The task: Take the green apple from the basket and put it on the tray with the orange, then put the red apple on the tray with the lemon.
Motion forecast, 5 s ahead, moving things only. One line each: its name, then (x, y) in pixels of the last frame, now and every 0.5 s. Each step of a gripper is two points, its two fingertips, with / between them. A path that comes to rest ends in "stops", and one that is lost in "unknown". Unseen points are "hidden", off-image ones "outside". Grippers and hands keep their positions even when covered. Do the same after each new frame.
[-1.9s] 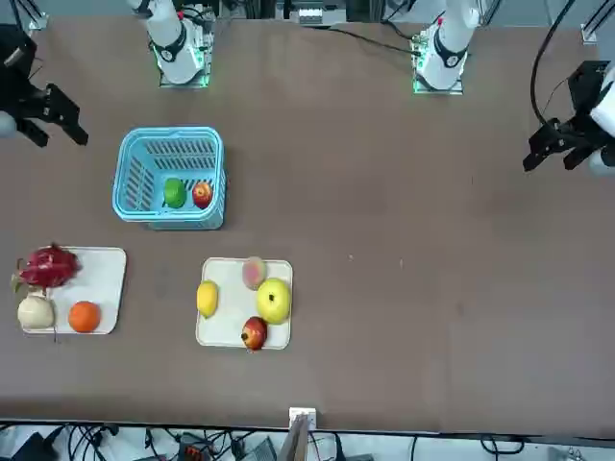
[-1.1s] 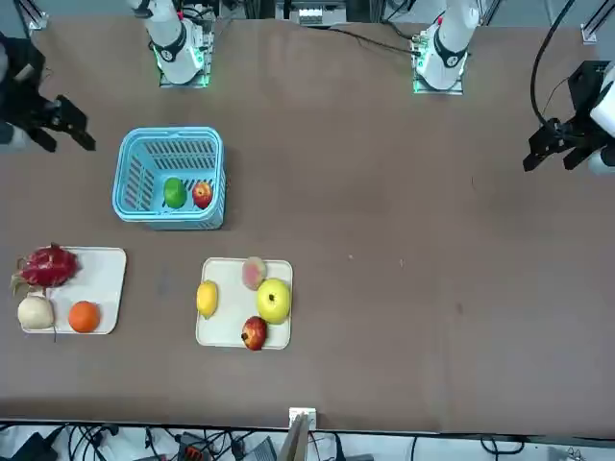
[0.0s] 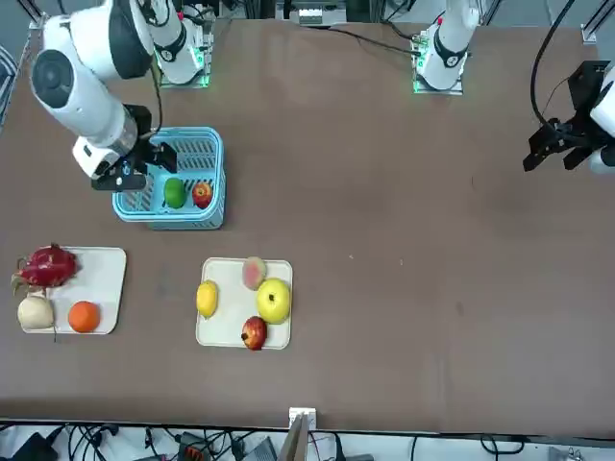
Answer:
green apple: (175, 192) (175, 192) (175, 192) (175, 192) (175, 192) (175, 193) (174, 195) (170, 194) (162, 190) (148, 194) (116, 225)
left gripper: (173, 171)/(144, 173) (182, 169)/(157, 171) (186, 177)/(164, 178) (184, 185)/(163, 186) (184, 191)/(163, 192) (184, 193)/(164, 196) (184, 195)/(164, 198) (180, 194)/(160, 197) (173, 191)/(151, 193) (160, 196)/(138, 197) (129, 227)/(108, 224)

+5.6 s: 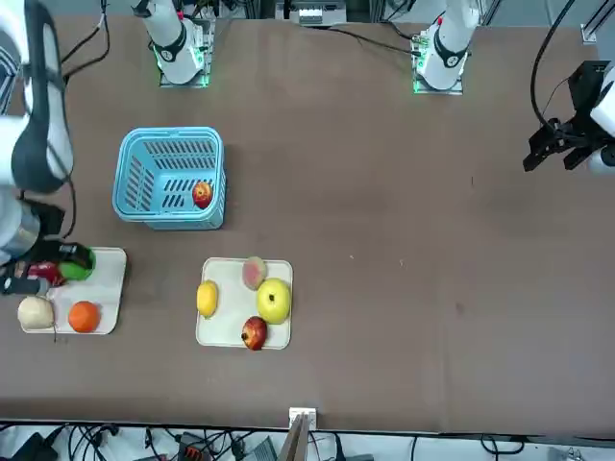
green apple: (77, 263) (86, 273) (92, 274) (95, 268) stops
left gripper: (91, 265)/(71, 257) (98, 276)/(84, 267) (102, 279)/(91, 269) (102, 274)/(92, 262) (92, 248)/(83, 239) (121, 212)/(106, 203) (166, 178)/(144, 173) (186, 173)/(161, 170) (198, 183)/(175, 182) (205, 190)/(183, 188) (209, 194)/(188, 191)

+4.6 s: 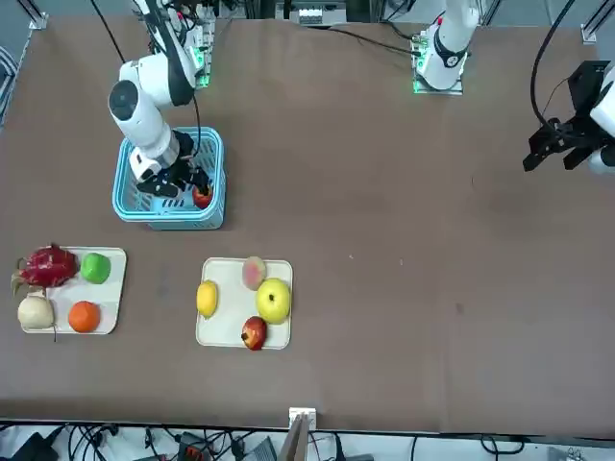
red apple: (202, 195) (202, 195) (202, 195) (202, 195) (201, 195) (201, 196) (198, 187) (186, 167) (162, 167) (186, 213) (209, 258)
left gripper: (207, 192)/(184, 189) (210, 195)/(189, 192) (211, 196)/(190, 194) (211, 196)/(190, 194) (211, 197)/(191, 194) (210, 197)/(191, 194) (209, 189)/(188, 183) (198, 170)/(176, 163) (176, 171)/(151, 160) (198, 219)/(175, 206) (220, 267)/(200, 251)

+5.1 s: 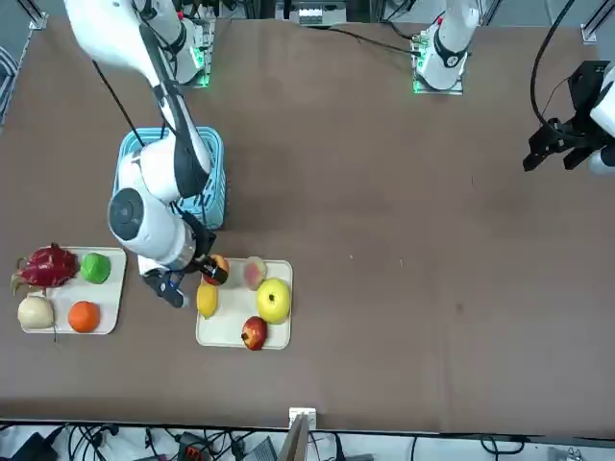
red apple: (215, 270) (224, 278) (227, 285) (227, 287) (226, 285) stops
left gripper: (226, 279)/(206, 262) (234, 286)/(215, 271) (237, 292)/(218, 279) (239, 293)/(218, 279) (241, 292)/(216, 278) (241, 292)/(212, 275) (223, 289)/(198, 273) (188, 277)/(166, 262) (140, 255)/(122, 243) (93, 231)/(84, 225) (91, 211)/(79, 203)

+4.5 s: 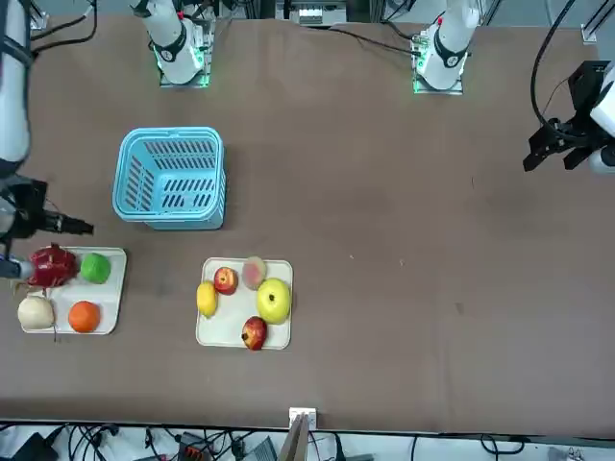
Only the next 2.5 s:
left gripper: (93, 231)/(84, 225) (91, 211)/(79, 203) (79, 196)/(64, 186) (74, 181)/(47, 174) (84, 159)/(46, 160) (89, 149)/(51, 152)

